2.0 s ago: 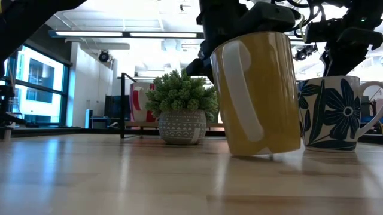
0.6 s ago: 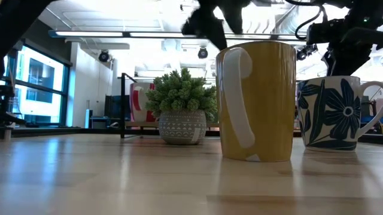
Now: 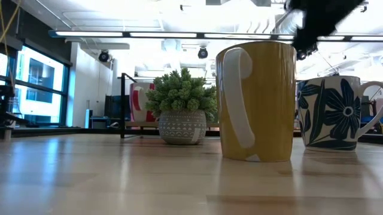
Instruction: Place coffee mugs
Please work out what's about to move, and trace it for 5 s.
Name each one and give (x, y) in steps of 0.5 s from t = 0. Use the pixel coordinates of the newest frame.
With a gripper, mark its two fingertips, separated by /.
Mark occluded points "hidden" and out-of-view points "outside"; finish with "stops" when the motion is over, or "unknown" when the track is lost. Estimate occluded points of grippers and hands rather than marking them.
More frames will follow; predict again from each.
yellow mug with white handle: (256, 102) (256, 102) (256, 102) (256, 102) (256, 102) (256, 102) (256, 102) (256, 102) (259, 101) (257, 90) (252, 59)
left gripper: outside outside outside (148, 8)/(141, 1) (97, 7)/(90, 1) (67, 15)/(64, 7) (68, 12)/(61, 2) (73, 13)/(64, 0) (81, 16)/(69, 0) (83, 19)/(71, 0) (81, 24)/(71, 3)
right gripper: (293, 47)/(302, 54) outside outside outside (246, 7)/(249, 6) (230, 30)/(234, 27) (243, 59)/(248, 56) (251, 79)/(257, 73) (256, 85)/(260, 79) (254, 74)/(257, 70) (250, 45)/(253, 42)

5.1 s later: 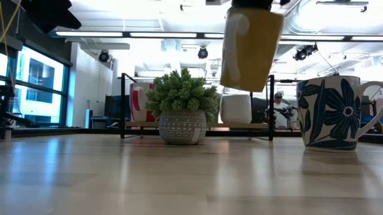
yellow mug with white handle: (251, 50) (247, 66) (244, 82) (248, 97) (249, 98) (251, 101) stops
left gripper: (81, 26)/(72, 5) (80, 26)/(72, 4) (80, 26)/(73, 4) (82, 27)/(76, 5) (87, 30)/(83, 10) stops
right gripper: (250, 37)/(252, 34) (244, 58)/(246, 56) (240, 78)/(242, 77) (242, 93)/(244, 91) (244, 93)/(245, 91) (244, 96)/(246, 94) stops

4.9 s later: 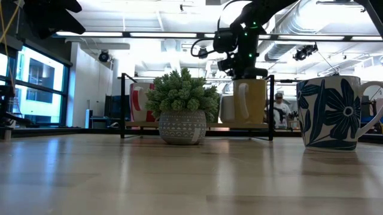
left gripper: (86, 30)/(81, 9) (86, 30)/(81, 9) (86, 30)/(81, 9) (86, 30)/(81, 9) (86, 30)/(81, 9) (85, 31)/(81, 9) (85, 31)/(81, 10) (84, 32)/(81, 11) (84, 25)/(77, 6) (83, 19)/(74, 1) (78, 17)/(69, 0)
right gripper: (244, 99)/(245, 97) (244, 99)/(245, 97) (243, 100)/(244, 98) (242, 99)/(244, 98) (242, 99)/(244, 97) (240, 95)/(244, 94) (237, 85)/(241, 85) (234, 74)/(239, 76) (236, 53)/(246, 54) (237, 32)/(252, 31) (263, 35)/(276, 44)

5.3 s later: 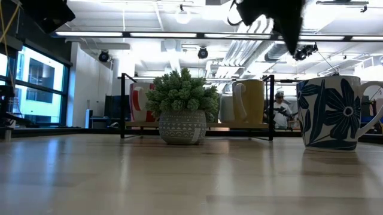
white mug with blue flowers: (336, 113) (336, 113) (331, 111) (304, 98) (278, 86) (244, 63) (222, 60) (216, 73) (214, 85) (213, 94) (212, 96)
left gripper: (75, 17)/(66, 1) (75, 17)/(66, 1) (75, 17)/(66, 1) (75, 17)/(66, 1) (75, 17)/(66, 1) (68, 35)/(69, 18) (65, 42)/(70, 24) stops
right gripper: (281, 39)/(293, 57) (302, 70)/(311, 79) (313, 93)/(319, 96) (289, 86)/(290, 89) (264, 79)/(261, 81) (232, 57)/(227, 58) (212, 54)/(208, 54) (206, 68)/(202, 67) (206, 79)/(201, 79) (205, 87)/(201, 87) (205, 89)/(201, 89)

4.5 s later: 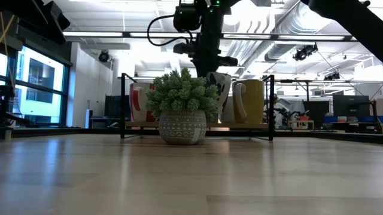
white mug with blue flowers: (213, 94) (212, 96) (212, 98) (212, 99) (211, 100) stops
left gripper: (65, 42)/(70, 24) (65, 42)/(70, 24) (65, 42)/(70, 24) (65, 42)/(70, 24) (65, 42)/(70, 24) (65, 42)/(70, 24) (65, 42)/(70, 24) (65, 42)/(70, 24) (65, 42)/(70, 24) (65, 42)/(71, 23) (52, 50)/(65, 29)
right gripper: (205, 87)/(201, 87) (205, 89)/(201, 89) (205, 90)/(200, 90) (204, 91)/(200, 91) (204, 92)/(200, 92) (205, 93)/(201, 93) (208, 92)/(201, 92) (208, 91)/(200, 91) (205, 80)/(197, 78) (210, 52)/(203, 51) (266, 42)/(263, 41)

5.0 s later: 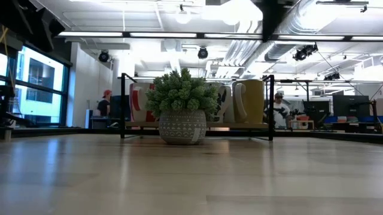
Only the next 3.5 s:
left gripper: (52, 50)/(65, 29) (83, 29)/(78, 14) (84, 4)/(77, 0) (84, 2)/(77, 0) stops
right gripper: (266, 42)/(263, 41) (303, 49)/(300, 39) (322, 55)/(328, 42) (330, 52)/(336, 37) (339, 49)/(345, 32) (342, 48)/(348, 30) stops

